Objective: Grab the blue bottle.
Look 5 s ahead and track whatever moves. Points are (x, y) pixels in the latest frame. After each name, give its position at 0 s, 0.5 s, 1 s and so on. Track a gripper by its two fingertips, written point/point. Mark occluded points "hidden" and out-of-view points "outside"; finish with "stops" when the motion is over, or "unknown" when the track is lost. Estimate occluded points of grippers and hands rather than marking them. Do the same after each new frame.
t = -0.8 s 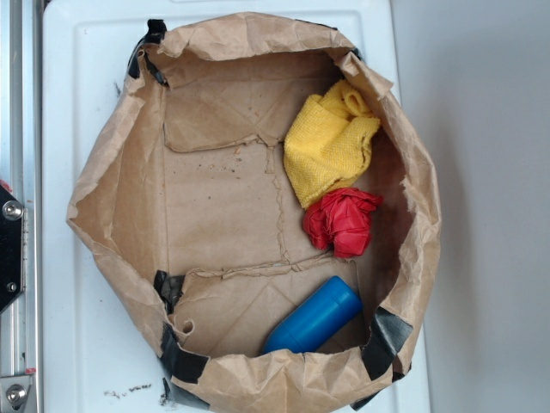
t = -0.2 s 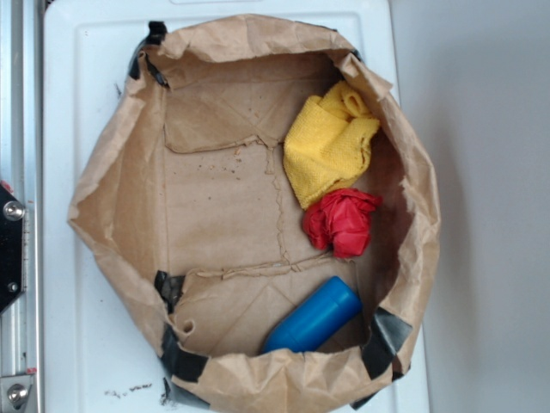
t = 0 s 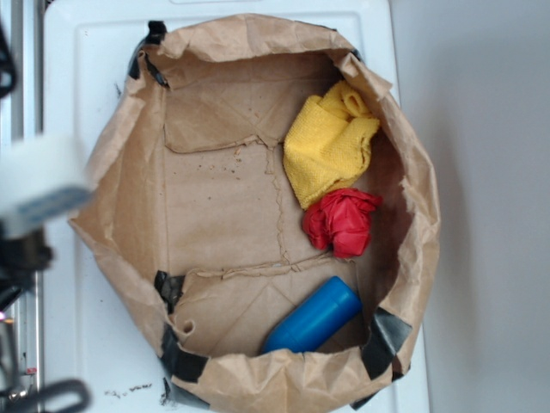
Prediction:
black robot gripper: outside outside (233, 225)/(254, 311) (262, 254)/(297, 340) (253, 275)/(284, 357) (229, 224)/(265, 309) (150, 206)/(189, 288) (143, 235)/(182, 317) (172, 254)/(211, 336) (222, 266)/(259, 343) (272, 279)/(307, 350)

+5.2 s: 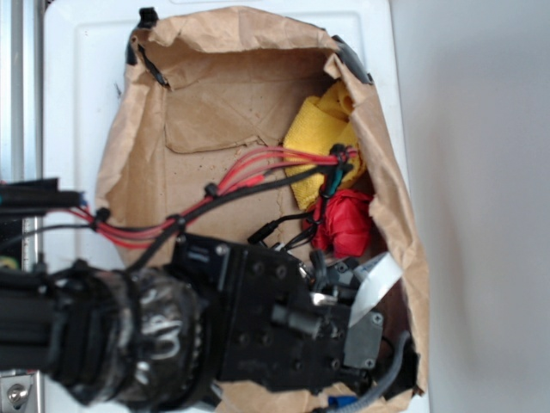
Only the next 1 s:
black robot gripper: (292, 284)/(327, 353) (281, 295)/(303, 340) (259, 262)/(278, 306)

